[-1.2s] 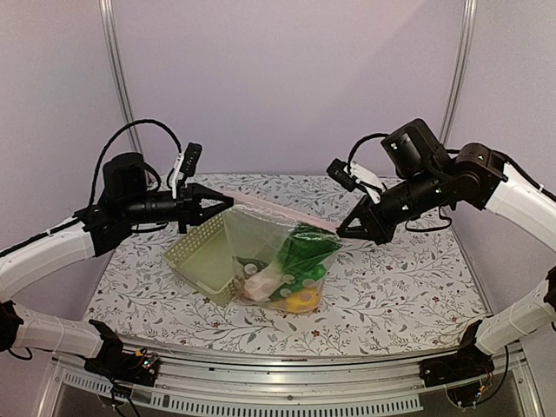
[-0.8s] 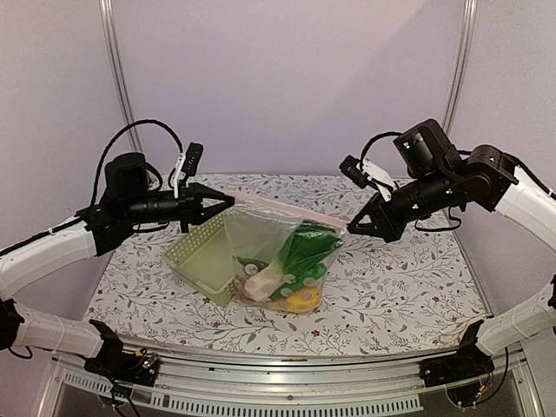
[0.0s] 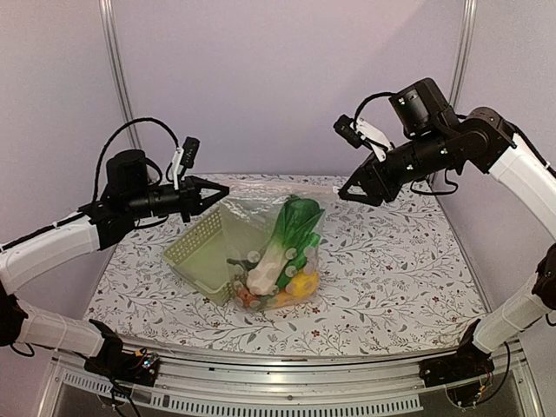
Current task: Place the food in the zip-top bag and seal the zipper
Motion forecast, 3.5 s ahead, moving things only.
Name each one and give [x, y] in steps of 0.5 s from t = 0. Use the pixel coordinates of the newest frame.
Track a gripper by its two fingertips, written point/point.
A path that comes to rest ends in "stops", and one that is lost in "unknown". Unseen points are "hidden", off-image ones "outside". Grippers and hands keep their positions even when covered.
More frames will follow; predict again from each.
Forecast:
clear zip-top bag of vegetables: [275, 242] [277, 246] [281, 249] [280, 251] [291, 240] [322, 214] [340, 225] [328, 267]
robot's left gripper: [228, 190]/[228, 190] [241, 195]/[241, 195] [244, 199]/[244, 199] [245, 203]/[245, 203] [244, 194]/[245, 200] [222, 163]/[233, 176] [220, 175]/[231, 188] [200, 160]/[218, 170]
robot's right gripper: [341, 195]/[352, 183] [299, 187]/[311, 174] [283, 202]/[289, 188] [281, 204]/[288, 190] [286, 210]/[286, 210] [347, 151]/[347, 151] [315, 295]/[318, 291] [310, 196]/[329, 185]

